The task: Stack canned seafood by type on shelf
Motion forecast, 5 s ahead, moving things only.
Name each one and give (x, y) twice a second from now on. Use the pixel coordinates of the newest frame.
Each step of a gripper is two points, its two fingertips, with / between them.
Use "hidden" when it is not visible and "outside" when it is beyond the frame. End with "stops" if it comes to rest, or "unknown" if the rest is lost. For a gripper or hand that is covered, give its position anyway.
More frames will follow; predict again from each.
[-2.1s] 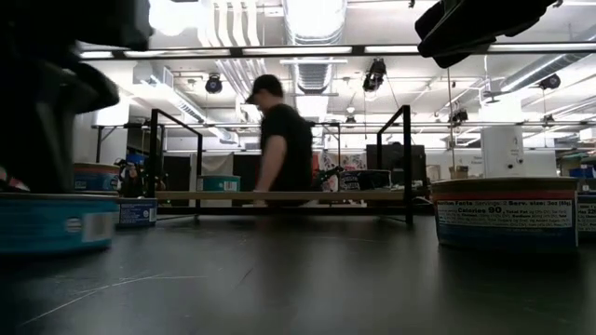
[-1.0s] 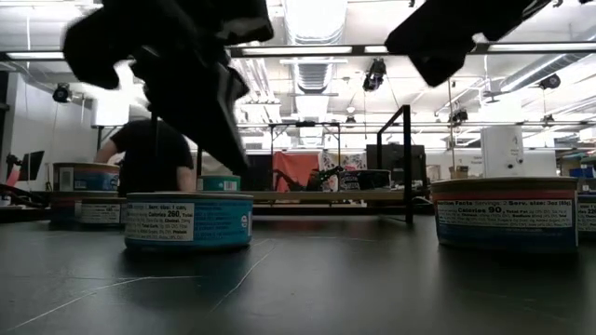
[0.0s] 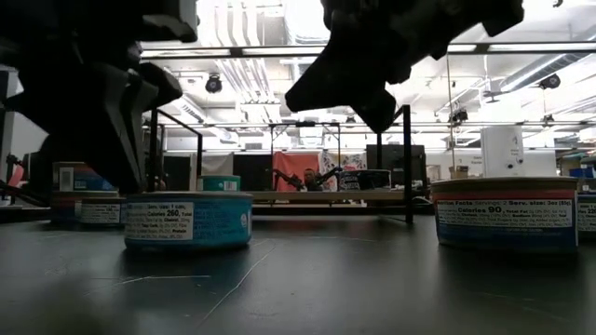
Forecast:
teal pull-tab can: (188, 221) (188, 217) (179, 202) (163, 184) (165, 184) (165, 184) (252, 181) (312, 112) (350, 45) (352, 33) (320, 65)
left gripper: (135, 195)/(145, 191) (132, 198)/(143, 194) (131, 210)/(143, 204) (131, 223)/(145, 214) (150, 222)/(166, 209) (152, 221)/(168, 208) (152, 186)/(165, 180) (211, 89)/(219, 83) (255, 23)/(261, 15) outside outside
right gripper: (286, 98)/(292, 110) (285, 151)/(292, 162) (247, 138)/(260, 161) (213, 119)/(234, 155) (185, 136)/(216, 161) (187, 151)/(215, 168) (269, 160)/(291, 165) (334, 97)/(345, 119) (394, 29)/(377, 76) (408, 8)/(377, 66) (344, 28)/(359, 76)

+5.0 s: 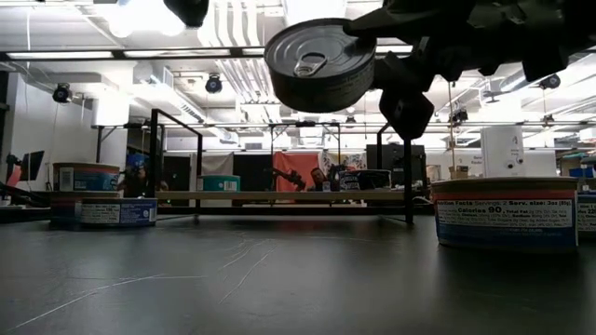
teal pull-tab can: (320, 65) (297, 57) (277, 39) (275, 38) (274, 38) (257, 12) (242, 1) (239, 2) (242, 4) (243, 11) (256, 12)
left gripper: outside (233, 18)/(210, 0) (246, 52)/(241, 5) (251, 51)/(254, 8) (256, 51)/(267, 12) (247, 27)/(253, 3) (242, 22)/(239, 0) (241, 29)/(237, 0) (241, 36)/(237, 0) (237, 40)/(230, 0) (231, 24)/(216, 0)
right gripper: (344, 28)/(359, 76) (321, 22)/(332, 71) (301, 6)/(315, 54) (302, 6)/(311, 55) (304, 6)/(307, 56) (324, 1)/(319, 38) outside (321, 0)/(314, 0) (279, 0)/(265, 38) (263, 0)/(254, 38) (272, 0)/(265, 31)

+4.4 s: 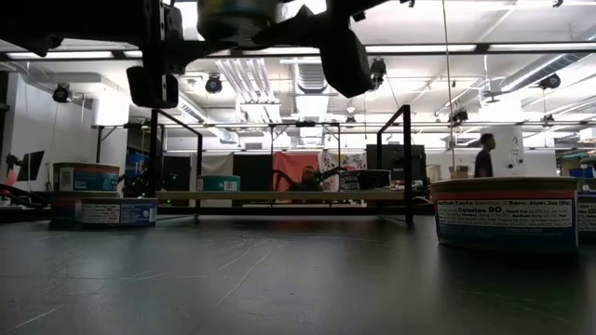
teal pull-tab can: (240, 11) (254, 12) (267, 12) (250, 39) (249, 84) (255, 111) (260, 139) (266, 167) (266, 168) (266, 173) (266, 181)
left gripper: (238, 44)/(233, 0) (232, 27)/(219, 0) (225, 11)/(205, 0) (192, 19)/(177, 0) (189, 31)/(184, 0) (192, 34)/(188, 3) (194, 38)/(191, 7) (197, 42)/(195, 10) (199, 43)/(196, 11) (200, 43)/(198, 12) (204, 48)/(202, 16)
right gripper: (261, 0)/(251, 39) (270, 0)/(263, 33) (279, 0)/(275, 26) (273, 20)/(269, 50) (270, 65)/(265, 90) (272, 92)/(267, 116) (273, 120)/(269, 141) (275, 147)/(271, 167) (276, 150)/(272, 171) (276, 157)/(274, 176) (283, 153)/(286, 158)

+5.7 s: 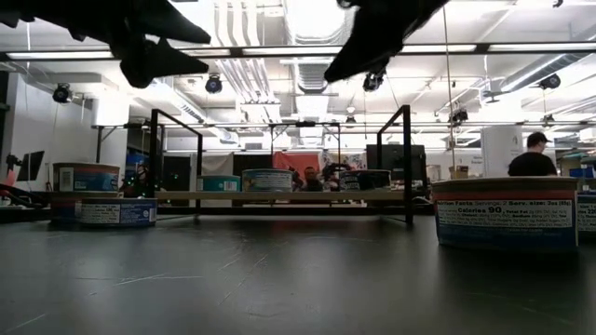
blue albacore tuna can: (116, 212) (116, 212) (116, 212) (116, 212) (116, 212) (119, 212) (130, 213) (145, 214) (159, 215) (138, 216) (113, 215)
left gripper: (209, 68)/(210, 39) (202, 93)/(206, 67) (195, 117)/(202, 94) (184, 141)/(192, 122) (155, 161)/(163, 151) (132, 180)/(140, 177) (135, 191)/(144, 189) (144, 200)/(153, 199) (148, 200)/(158, 198) (117, 197)/(127, 194) (111, 190)/(120, 188)
right gripper: (325, 74)/(329, 81) (359, 94)/(363, 100) (392, 113)/(398, 119) (420, 128)/(427, 134) (425, 128)/(431, 134) (428, 128)/(434, 134) (425, 127)/(432, 132) (423, 126)/(429, 131) (414, 120)/(420, 125) (398, 107)/(404, 112) (392, 99)/(397, 106)

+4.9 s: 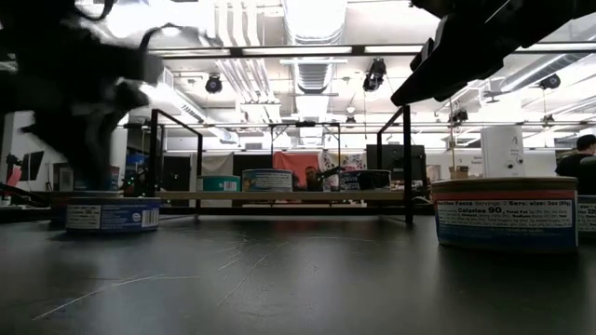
blue albacore tuna can: (113, 215) (113, 215) (113, 215) (88, 220) (88, 220) (88, 220) (88, 220) (88, 220) (97, 219) (111, 217) (115, 217)
left gripper: (101, 190)/(110, 187) (151, 193)/(159, 190) (138, 201)/(147, 198) (84, 197)/(96, 195) (49, 214)/(57, 210) (14, 231)/(18, 225) (7, 225)/(10, 220) (40, 187)/(51, 183) (79, 163)/(90, 159) (120, 150)/(129, 145) (158, 175)/(167, 169)
right gripper: (391, 99)/(397, 105) (394, 102)/(399, 109) (400, 112)/(406, 118) (400, 113)/(406, 119) (401, 113)/(406, 120) (401, 114)/(407, 121) (402, 115)/(407, 121) (403, 117)/(409, 123) stops

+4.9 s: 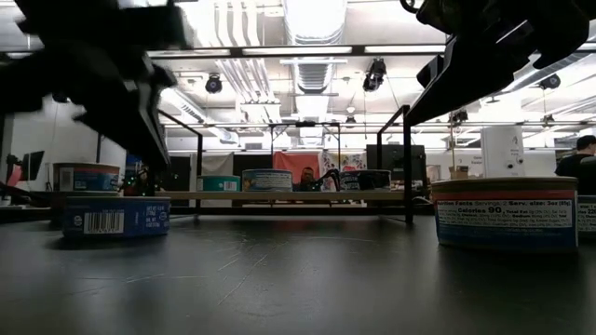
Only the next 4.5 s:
blue albacore tuna can: (116, 217) (108, 219) (87, 221) (64, 222) (67, 222) (78, 221) (78, 221) (92, 219) (101, 218) (101, 218)
left gripper: (161, 171)/(170, 166) (147, 189)/(157, 185) (116, 170)/(128, 166) (56, 148)/(65, 143) (3, 192)/(11, 187) (21, 182)/(35, 179) (24, 212)/(42, 209) (48, 193)/(62, 189) (78, 160)/(89, 155) (104, 139)/(114, 133)
right gripper: (405, 120)/(411, 127) (405, 120)/(411, 127) (405, 120)/(411, 127) (406, 122)/(412, 128) (408, 125)/(413, 130) (408, 126)/(413, 131) (409, 127)/(414, 133) (409, 128)/(414, 133) (387, 117)/(392, 123) (352, 99)/(356, 105)

